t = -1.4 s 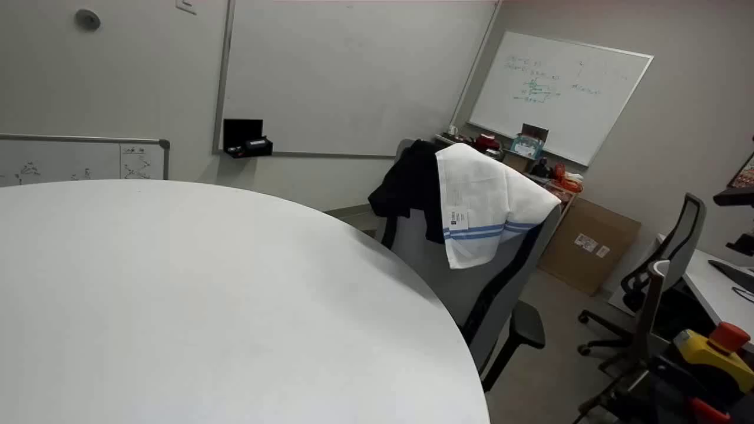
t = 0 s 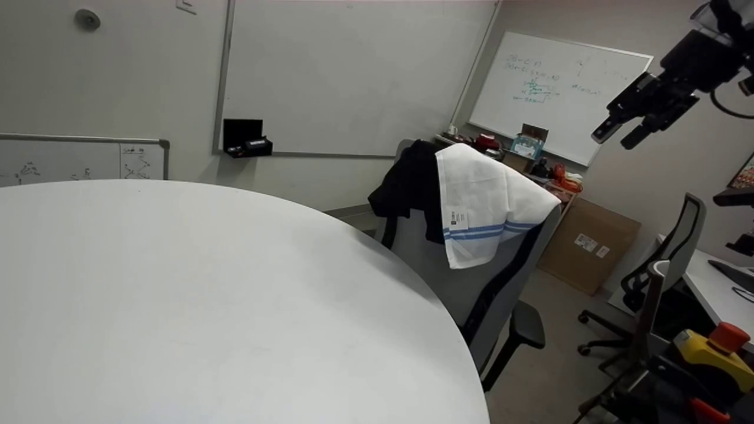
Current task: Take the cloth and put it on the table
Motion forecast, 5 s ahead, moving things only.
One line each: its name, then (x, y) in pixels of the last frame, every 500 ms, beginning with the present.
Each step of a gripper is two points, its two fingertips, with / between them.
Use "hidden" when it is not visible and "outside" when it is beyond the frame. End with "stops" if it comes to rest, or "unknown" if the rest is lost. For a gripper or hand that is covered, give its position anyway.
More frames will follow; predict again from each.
white towel with blue stripes: (488, 203) (488, 203) (488, 203) (488, 203) (488, 203) (488, 203) (488, 203) (482, 203) (496, 181) (525, 135) (541, 100)
black robot gripper: (595, 140)/(624, 146) (553, 159)/(587, 166) (526, 168)/(564, 173) (513, 180)/(549, 183) (511, 189)/(536, 193) (512, 194)/(528, 197) (515, 194)/(522, 197) (506, 186)/(511, 188) (509, 142)/(514, 145) (556, 58)/(561, 60) (593, 0)/(598, 1)

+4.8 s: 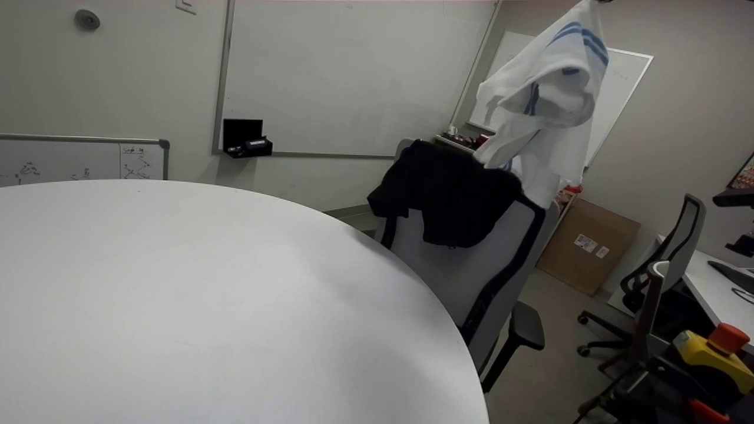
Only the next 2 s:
white towel with blue stripes: (544, 104) (537, 95) (461, 144) (357, 262) (300, 365)
black robot gripper: (593, 0)/(598, 1) outside outside (500, 80)/(516, 98) (521, 114)/(544, 145)

